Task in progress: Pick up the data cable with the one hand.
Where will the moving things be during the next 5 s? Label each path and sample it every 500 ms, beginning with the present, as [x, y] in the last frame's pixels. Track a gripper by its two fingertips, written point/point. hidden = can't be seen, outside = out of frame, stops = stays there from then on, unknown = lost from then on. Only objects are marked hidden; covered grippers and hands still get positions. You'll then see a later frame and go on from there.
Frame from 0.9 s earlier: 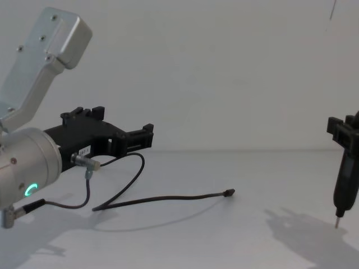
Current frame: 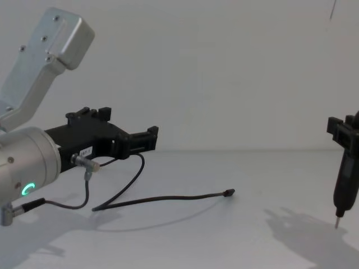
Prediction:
left gripper: [107, 114]/[155, 132] [126, 124]/[168, 147] [138, 135]/[176, 161] [145, 147]/[181, 175] [151, 159]/[185, 189] [154, 171]/[188, 201] [158, 175]/[190, 207] [161, 176]/[188, 211] [163, 186]/[182, 216] [167, 195]/[176, 211] [168, 198]/[170, 203]

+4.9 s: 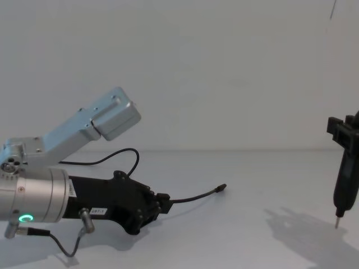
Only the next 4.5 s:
black data cable: [123, 183] [125, 182] [114, 187] [103, 193] [96, 197] stops
black electric screwdriver: [349, 170] [349, 170] [343, 158] [336, 147] [312, 129] [266, 106] [245, 112] [235, 120] [232, 129] [229, 137]
left gripper: [168, 201]/[170, 206] [168, 188]/[171, 193] [139, 192]/[141, 197] [110, 196]/[112, 202] [92, 200]/[93, 205] [89, 201]/[90, 207] stops
right gripper: [332, 125]/[349, 123] [332, 125]/[349, 123] [324, 115]/[342, 113] [317, 105]/[335, 104] [295, 85]/[310, 86] [251, 59]/[261, 62] [230, 67]/[240, 70] [223, 78]/[235, 81] [220, 88]/[234, 90] [218, 98]/[232, 99]

